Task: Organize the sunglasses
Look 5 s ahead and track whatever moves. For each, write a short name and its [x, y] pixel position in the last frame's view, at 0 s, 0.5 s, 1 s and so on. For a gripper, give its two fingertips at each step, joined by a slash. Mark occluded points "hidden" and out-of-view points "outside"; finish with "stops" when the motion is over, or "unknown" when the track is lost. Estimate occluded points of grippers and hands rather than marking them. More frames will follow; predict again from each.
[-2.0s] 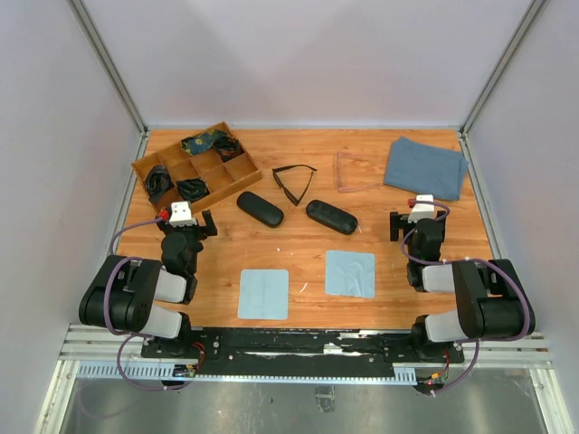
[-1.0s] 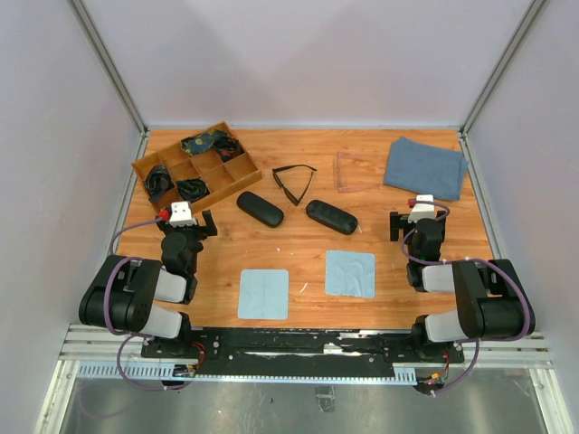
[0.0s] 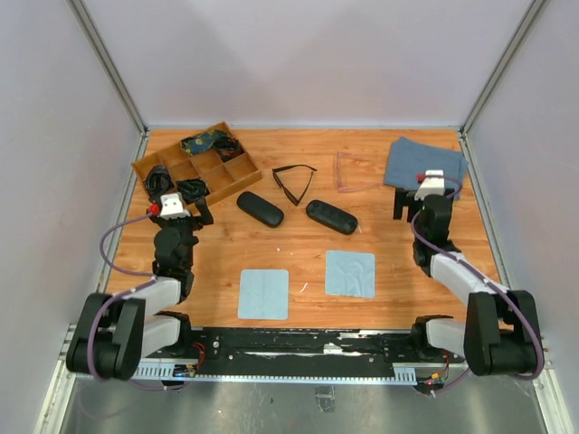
robot's left gripper: [171, 202]/[203, 197] [186, 193]/[214, 189] [196, 201]/[221, 196] [196, 207]/[221, 202] [194, 208]/[220, 203] [194, 210]/[219, 205] stops
robot's right gripper: [402, 199]/[435, 199] [385, 201]/[416, 198] [385, 199]/[417, 195] [322, 207]/[349, 192] [301, 215]/[326, 195] [279, 212]/[302, 191] [286, 218]/[309, 198] [266, 219]/[286, 199] [252, 218]/[270, 198] stops

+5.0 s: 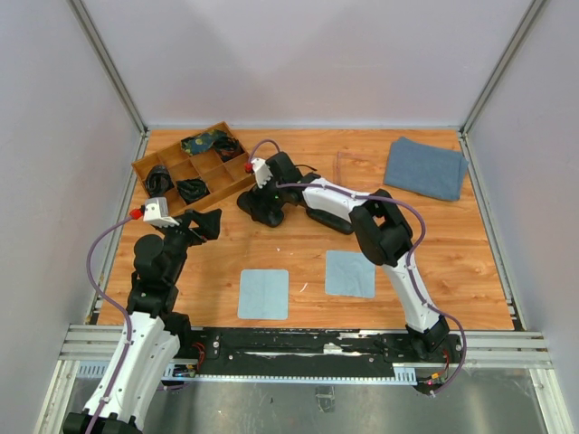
black glasses case: [260, 209] [261, 209] [264, 212] [268, 214] [270, 216] [271, 216] [275, 216] [281, 215] [287, 215] [291, 214] [293, 213]
robot's left gripper: [194, 213]/[219, 209] [194, 214]/[219, 209] [193, 214]/[219, 209] [193, 213]/[218, 210] [195, 214]/[220, 210] [196, 214]/[221, 210] [199, 218]/[223, 212] [221, 224]/[244, 219] [243, 227]/[268, 225] [255, 223]/[281, 221] [257, 222]/[283, 220]
robot's right gripper: [253, 219]/[269, 201] [253, 215]/[267, 201] [256, 214]/[269, 204] [261, 219]/[276, 211] [262, 220]/[276, 212] [263, 221]/[277, 212] [265, 221]/[280, 212] [271, 216]/[287, 210] [278, 214]/[295, 211] [281, 214]/[298, 212] [283, 215]/[299, 213]

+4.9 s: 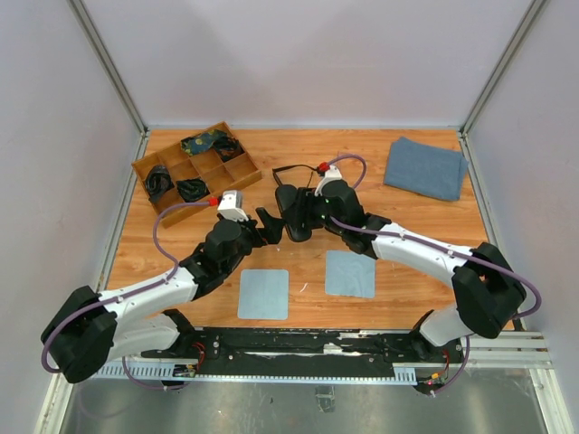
black glasses case: [293, 213] [295, 213] [295, 214] [293, 220] [290, 233] [289, 239] [289, 239] [289, 239] [287, 239] [282, 237] [285, 229]
robot's left gripper: [257, 221]/[283, 219] [257, 222]/[283, 219] [257, 222]/[283, 219] [244, 222]/[270, 219] [235, 226]/[262, 222] [233, 228]/[261, 224] [231, 227]/[259, 223] [229, 227]/[257, 222] [228, 228]/[256, 223] [232, 233]/[260, 229] [242, 234]/[269, 232]
robot's right gripper: [283, 215]/[299, 213] [285, 215]/[301, 214] [286, 215]/[302, 215] [284, 218]/[300, 217] [281, 240]/[297, 236] [280, 241]/[298, 236] [277, 246]/[300, 235] [280, 247]/[298, 233] [280, 247]/[294, 235] [274, 241]/[289, 232] [275, 228]/[291, 225]

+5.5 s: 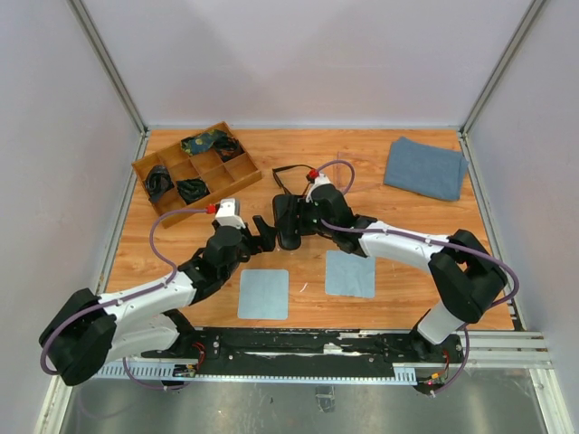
robot's right gripper: [276, 224]/[293, 223] [281, 223]/[297, 223] [280, 217]/[294, 218] [283, 218]/[298, 219] [283, 218]/[298, 219] [282, 220]/[297, 220] [282, 221]/[296, 220] [283, 219]/[297, 218] [285, 217]/[298, 217] stops

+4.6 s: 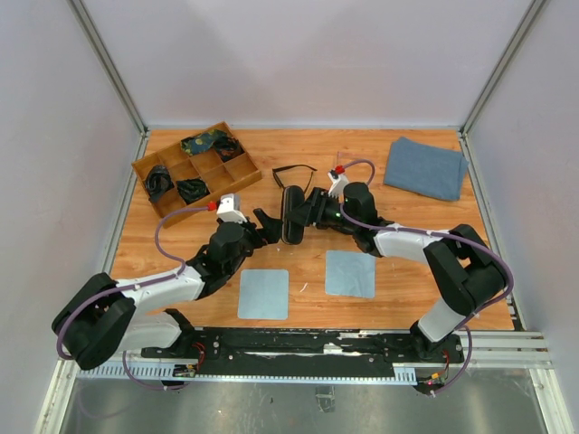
black glasses case: [293, 214] [293, 214] [284, 213] [288, 218] [293, 226] stops
robot's left gripper: [255, 225]/[280, 220] [255, 225]/[280, 220] [242, 243]/[268, 237] [233, 234]/[260, 229] [228, 236]/[256, 231] [229, 235]/[256, 230] [228, 235]/[256, 230] [228, 236]/[256, 231] [229, 235]/[257, 231] [232, 237]/[259, 232] [236, 238]/[263, 235]
robot's right gripper: [286, 216]/[296, 217] [287, 215]/[298, 217] [284, 214]/[292, 215] [285, 219]/[295, 219] [290, 225]/[301, 224] [290, 228]/[301, 226] [290, 229]/[304, 227] [288, 221]/[303, 217] [283, 218]/[300, 212] [301, 221]/[320, 213] [309, 251]/[328, 240]

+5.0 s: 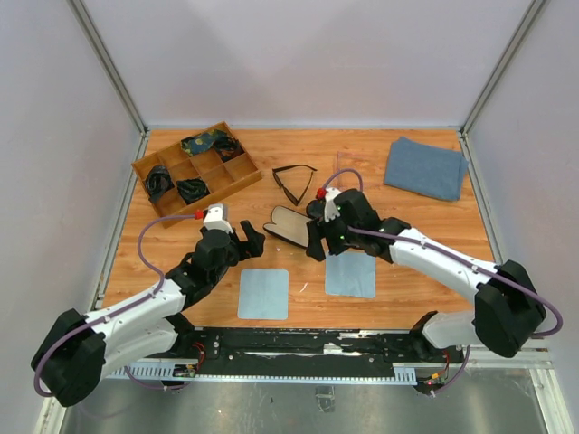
robot's left gripper: [236, 238]/[263, 235] [228, 234]/[256, 230] [225, 234]/[253, 230] [225, 234]/[253, 230] [227, 233]/[254, 230] [248, 242]/[274, 243] [296, 251]/[321, 257] [320, 252]/[343, 258] [326, 251]/[349, 257] [324, 249]/[346, 255] [327, 250]/[343, 254]
robot's right gripper: [307, 253]/[326, 242] [286, 268]/[304, 256] [281, 265]/[300, 253] [283, 263]/[301, 251] [284, 262]/[302, 251] [314, 254]/[333, 245] [357, 239]/[381, 237] [374, 236]/[398, 238] [378, 239]/[402, 242] [382, 241]/[405, 245] [382, 244]/[405, 249]

